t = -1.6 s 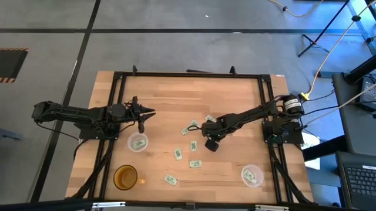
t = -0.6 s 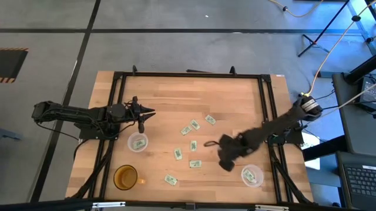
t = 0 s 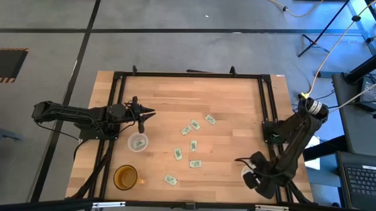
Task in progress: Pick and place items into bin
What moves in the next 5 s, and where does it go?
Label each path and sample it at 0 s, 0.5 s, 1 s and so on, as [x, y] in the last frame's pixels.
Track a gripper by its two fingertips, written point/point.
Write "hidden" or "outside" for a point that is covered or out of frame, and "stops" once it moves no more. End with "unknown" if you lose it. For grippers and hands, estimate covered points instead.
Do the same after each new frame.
miniature dollar bill: [210, 120] [210, 120] [210, 120] [210, 120] [210, 120] [210, 120] [210, 120] [210, 120] [216, 129] [233, 152] [247, 171]
robot's right gripper: [257, 173]/[257, 173] [256, 174]/[256, 173] [255, 174]/[257, 173] [247, 173]/[250, 171] [228, 149]/[230, 145] [213, 123]/[214, 120] [211, 122]/[213, 119] [211, 121]/[212, 120] [214, 127]/[214, 126] [239, 158]/[240, 157] [252, 174]/[253, 173]

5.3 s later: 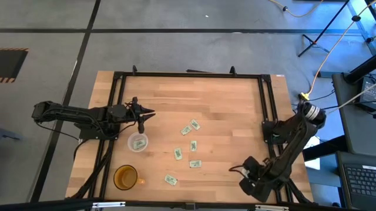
miniature dollar bill: [171, 180] [171, 180] [171, 180] [171, 180] [171, 180] [171, 180] [171, 180] [171, 180] [169, 175] [165, 168] hidden
robot's left gripper: [155, 112]/[155, 114] [155, 112]/[155, 114] [157, 115]/[157, 118] [169, 124]/[168, 127] [173, 154]/[172, 157] [172, 174]/[169, 178] [171, 178]/[168, 182] [170, 175]/[167, 178] [168, 177]/[167, 178] [163, 169]/[163, 169] [144, 144]/[144, 144]
robot's right gripper: [251, 176]/[252, 176] [253, 178]/[254, 177] [252, 173]/[256, 170] [244, 145]/[247, 140] [221, 137]/[223, 132] [211, 132]/[213, 127] stops

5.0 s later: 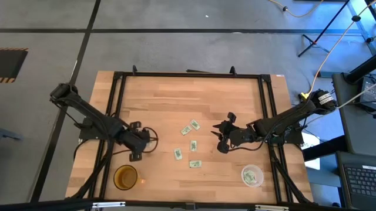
miniature dollar bill: [178, 154] [178, 154] [178, 154] [178, 154] [178, 154] [178, 154] [180, 154] [177, 152] [165, 146] hidden hidden
robot's left gripper: [144, 144]/[144, 144] [138, 141]/[138, 141] [141, 141]/[142, 145] [168, 145]/[167, 149] [181, 151]/[179, 155] [179, 151]/[177, 156] [178, 152]/[177, 155] [177, 153]/[177, 155] [167, 148]/[167, 149] [146, 143]/[146, 143] [137, 141]/[137, 141]

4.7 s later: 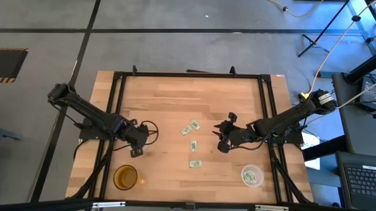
miniature dollar bill: [195, 164] [195, 164] [195, 164] [195, 164] [195, 164] [195, 164] [195, 163] [205, 165] [222, 169] [238, 172] [246, 173]
robot's left gripper: [142, 142]/[142, 142] [137, 140]/[138, 141] [147, 136]/[148, 140] [163, 135]/[163, 139] [167, 136]/[166, 139] stops
robot's right gripper: [212, 132]/[214, 127] [210, 132]/[211, 127] [204, 137]/[205, 131] [200, 151]/[199, 145] [196, 165]/[196, 159] [197, 165]/[197, 160] [199, 164]/[198, 159] [199, 161]/[198, 160] [208, 164]/[208, 163] [243, 174]/[243, 174] [253, 177]/[253, 177]

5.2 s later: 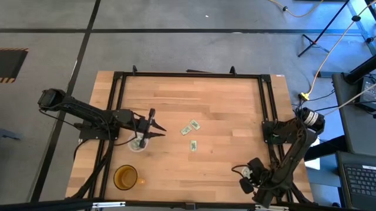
robot's right gripper: [254, 176]/[254, 176] [254, 179]/[256, 178] [243, 170]/[245, 168] [209, 156]/[210, 153] [200, 152]/[199, 149] [198, 153]/[197, 150] [197, 151]/[196, 148] [197, 151]/[195, 149] [196, 150]/[196, 150] [203, 151]/[203, 151] [245, 170]/[245, 170]

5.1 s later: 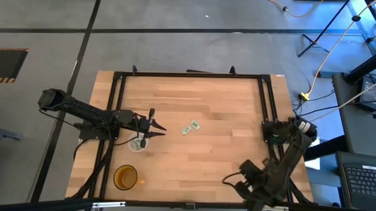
robot's left gripper: [167, 131]/[166, 134] [167, 131]/[166, 134] [167, 131]/[166, 134] [168, 130]/[167, 133] [183, 138]/[181, 141] [189, 127]/[189, 132] [186, 128]/[187, 134] [186, 130]/[186, 135] [185, 132]/[185, 135] stops
robot's right gripper: [250, 172]/[250, 172] [255, 173]/[255, 173] [252, 177]/[255, 175] [249, 174]/[252, 169] [239, 150]/[242, 146] [237, 141]/[239, 137] [234, 139]/[236, 136] stops

